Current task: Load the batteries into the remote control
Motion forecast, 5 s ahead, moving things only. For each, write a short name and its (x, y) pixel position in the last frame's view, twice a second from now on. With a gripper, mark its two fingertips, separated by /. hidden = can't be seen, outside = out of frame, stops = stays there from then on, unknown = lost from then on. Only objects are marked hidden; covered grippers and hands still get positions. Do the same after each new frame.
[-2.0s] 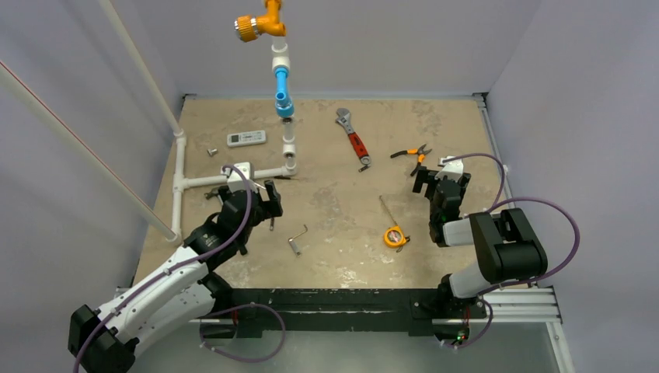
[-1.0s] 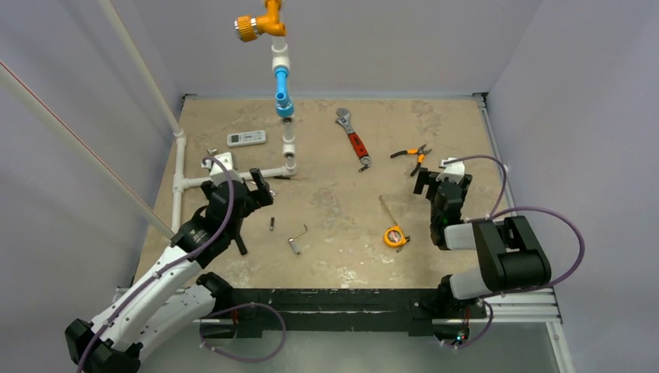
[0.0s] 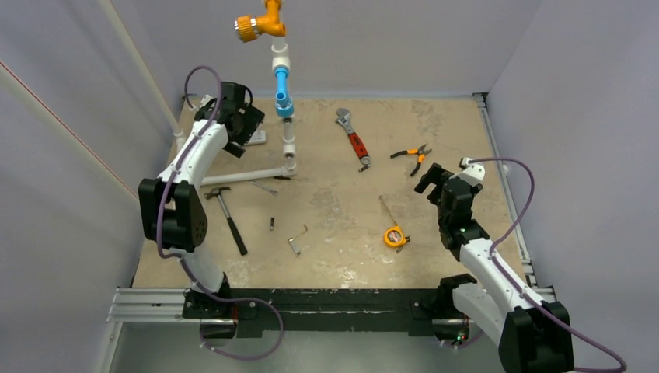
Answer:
robot's left gripper: (244, 149)/(260, 123) (249, 156)/(253, 129) (250, 150)/(252, 124) (250, 148)/(249, 125) (251, 145)/(251, 130) (255, 139)/(254, 131) (257, 144)/(257, 136) (254, 150)/(255, 146) (253, 149)/(256, 144) (248, 144)/(257, 133) (248, 155)/(260, 143)
robot's right gripper: (423, 175)/(451, 188) (423, 179)/(451, 192) (423, 181)/(451, 194) (422, 181)/(450, 194) (422, 182)/(450, 195) (422, 182)/(450, 195) (421, 182)/(449, 195) (419, 183)/(446, 196) (417, 183)/(444, 195) stops

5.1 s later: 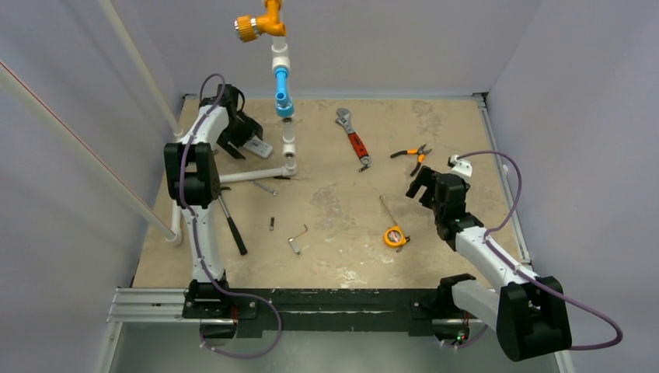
robot's left gripper: (245, 158)/(261, 141) (249, 159)/(265, 139) (253, 154)/(261, 144) (252, 154)/(261, 145) (242, 160)/(256, 152) (239, 158)/(259, 149) (239, 157)/(259, 149) (236, 158)/(256, 149) stops

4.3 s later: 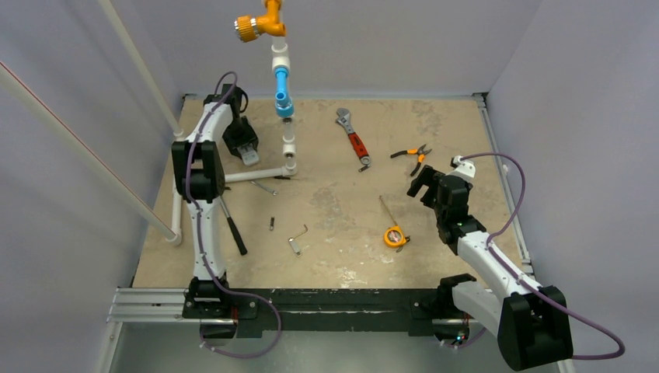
white remote control: (244, 147) (246, 149) (248, 150) (252, 176) (288, 210) (325, 221) (342, 214) (349, 200) (354, 188) (355, 183) (355, 180)
robot's left gripper: (244, 157)/(256, 151) (244, 161)/(256, 155) (235, 138)/(248, 132) (242, 186)/(256, 181) (285, 220)/(296, 222) (326, 230)/(333, 237) (345, 217)/(348, 226) (350, 195)/(354, 202) (357, 191)/(359, 199) stops
robot's right gripper: (413, 181)/(440, 192) (413, 181)/(440, 192) (413, 181)/(440, 191) (407, 179)/(433, 191) (384, 185)/(405, 188) (359, 200)/(373, 188) (357, 210)/(361, 190) (359, 221)/(358, 199) (348, 216)/(343, 200) (347, 211)/(342, 199) (345, 209)/(342, 200)

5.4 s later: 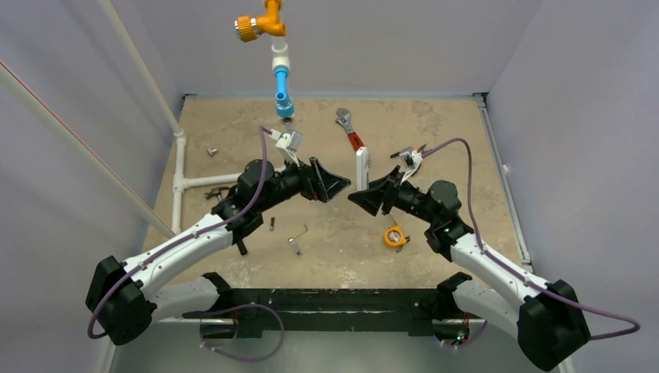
white remote control: (362, 173) (374, 180) (369, 181) (359, 181) (356, 182) (355, 181) (355, 180) (351, 181) (340, 190) (328, 200) (325, 205)
robot's left gripper: (329, 173)/(349, 180) (307, 166)/(334, 165) (331, 165)/(354, 170) (343, 166)/(362, 170) (351, 170)/(361, 172) (354, 169)/(362, 170) (355, 170)/(360, 171) (350, 170)/(354, 170) (333, 181)/(336, 182) (325, 187)/(328, 187) (324, 198)/(325, 198)
robot's right gripper: (350, 195)/(356, 187) (366, 198)/(377, 194) (360, 198)/(371, 194) (350, 202)/(359, 195) (350, 201)/(359, 194) (348, 203)/(357, 195) (350, 201)/(361, 193) (348, 196)/(367, 177) (350, 198)/(369, 175) (349, 209)/(364, 179) (347, 232)/(349, 201)

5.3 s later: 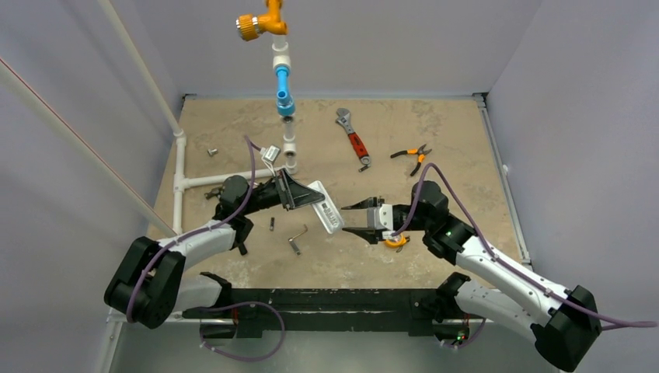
robot's right gripper: (342, 227)/(341, 209) (336, 224)/(335, 211) (334, 225)/(333, 212) (335, 229)/(333, 213) (333, 229)/(331, 214) (332, 225)/(331, 210) (330, 224)/(329, 211) (329, 219)/(329, 206) (330, 217)/(330, 201) (330, 226)/(329, 212) (330, 225)/(329, 210)

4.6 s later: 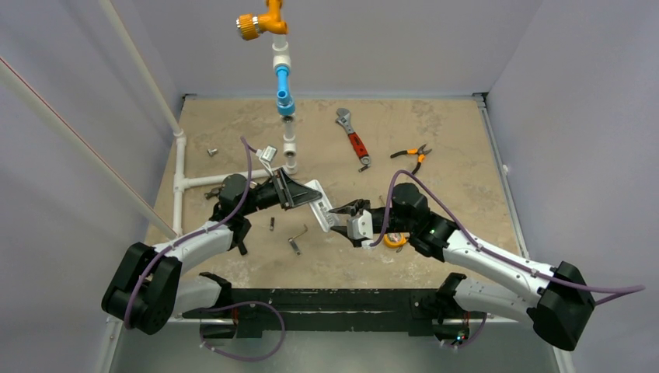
robot's right gripper: (330, 226)/(329, 212) (330, 223)/(329, 209) (330, 222)/(329, 208) (329, 218)/(329, 205) (329, 218)/(329, 204) (332, 218)/(332, 204) (333, 222)/(333, 206) (334, 225)/(337, 197) (330, 213)/(340, 190) (325, 214)/(339, 199) (325, 216)/(339, 204)

